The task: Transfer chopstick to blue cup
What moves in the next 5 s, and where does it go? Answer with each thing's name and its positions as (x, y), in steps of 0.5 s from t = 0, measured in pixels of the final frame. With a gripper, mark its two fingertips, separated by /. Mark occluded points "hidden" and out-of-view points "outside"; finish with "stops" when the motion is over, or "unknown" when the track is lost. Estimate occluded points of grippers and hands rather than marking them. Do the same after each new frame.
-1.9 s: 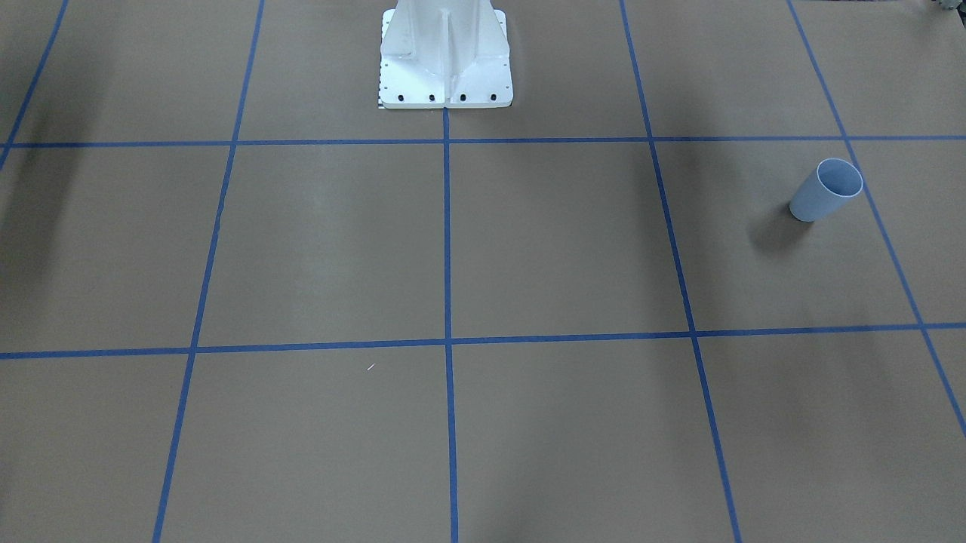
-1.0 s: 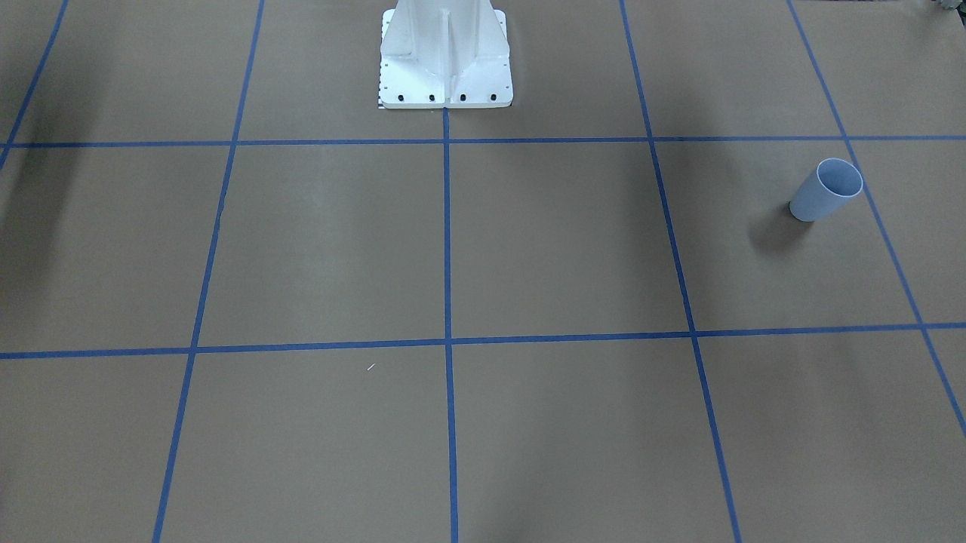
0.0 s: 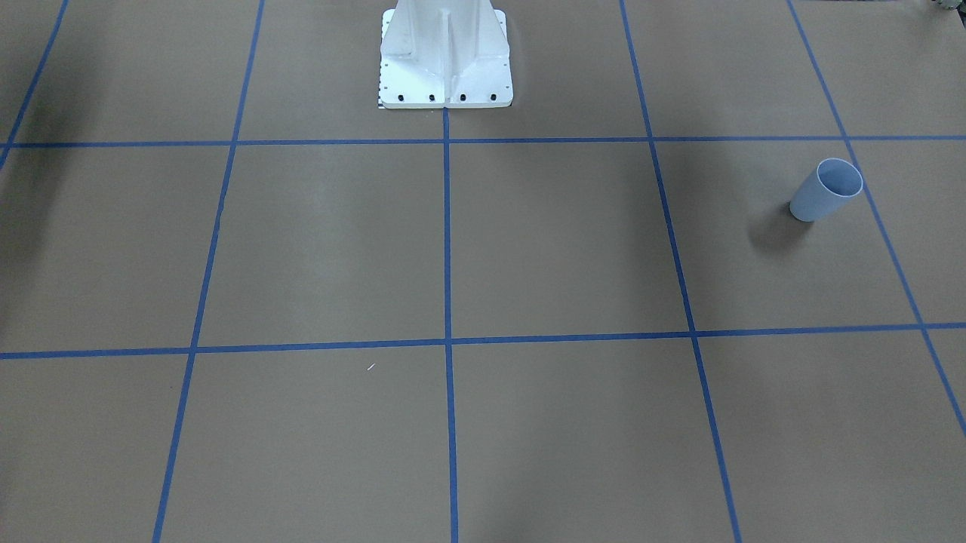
blue cup: (826, 190) (826, 190) (826, 190) (826, 190) (825, 190) (823, 190) (778, 195) (719, 202) (624, 208) (500, 214) (451, 217)
robot's left gripper: outside outside/(948, 187) (931, 181)/(882, 171) (898, 180)/(855, 171) (883, 194)/(841, 185) (856, 198)/(835, 193) (828, 187)/(826, 186) (778, 201)/(776, 200) (619, 215)/(616, 215) (499, 211)/(497, 211) (472, 216)/(469, 216)

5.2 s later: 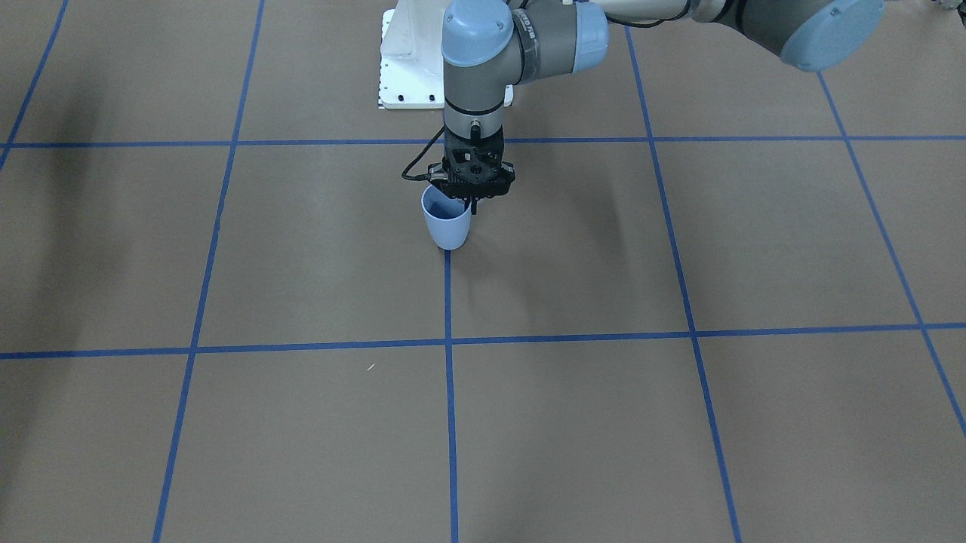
robot's left gripper: (469, 216)/(466, 216) (476, 221)/(449, 220) (552, 240)/(491, 236) (836, 302)/(765, 283) outside outside outside stops

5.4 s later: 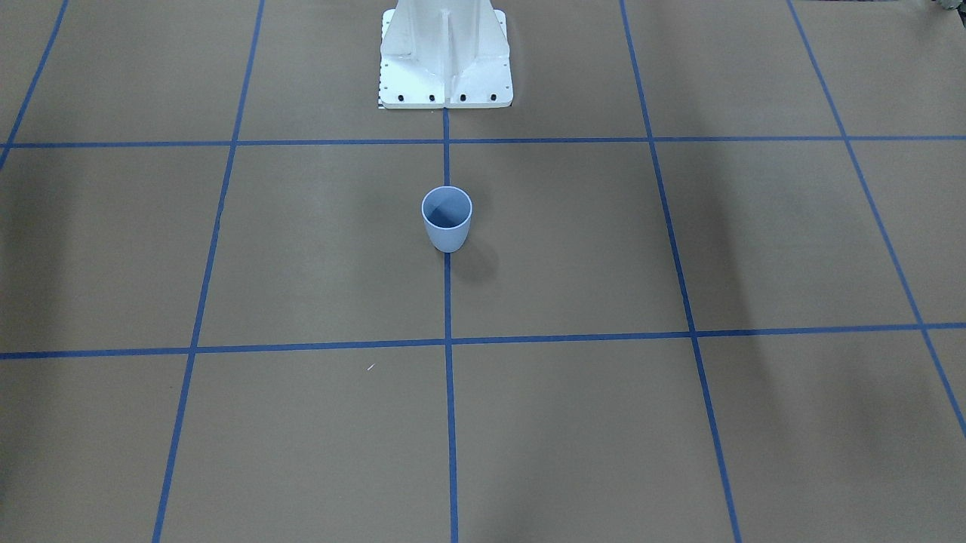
pink chopstick: hidden (72, 235) (157, 222) (292, 201) (405, 181) (401, 172) (397, 163) (403, 178) (414, 198) (426, 213) (433, 222)
robot's right gripper: outside outside (171, 248)/(166, 247) (341, 201)/(335, 200) (387, 198)/(382, 196) (403, 205)/(398, 203) (383, 181)/(378, 179) (367, 184)/(361, 182) (396, 227)/(391, 225) (409, 237)/(404, 235) (414, 237)/(373, 224)

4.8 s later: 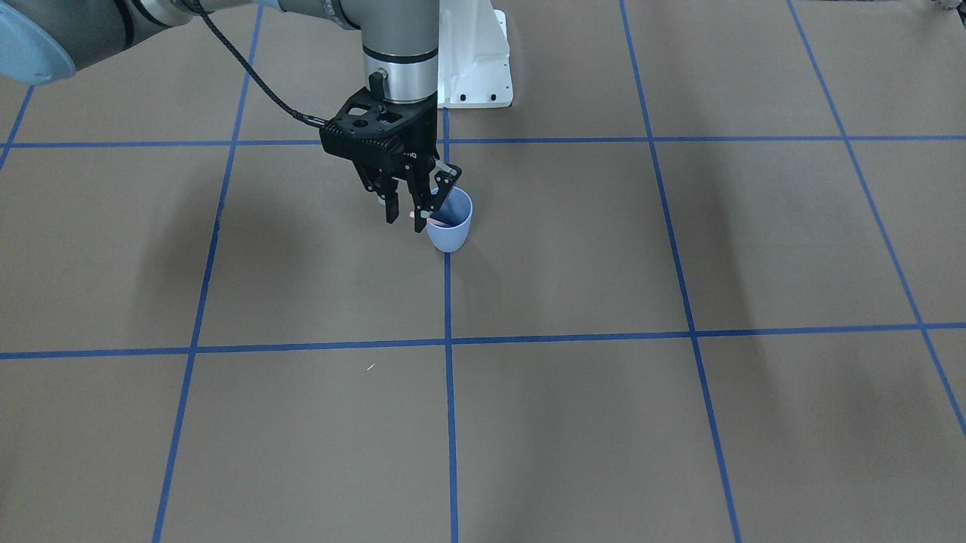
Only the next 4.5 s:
robot's right gripper: (418, 235)/(393, 226) (358, 259)/(289, 243) (93, 314)/(9, 314) outside outside outside stops

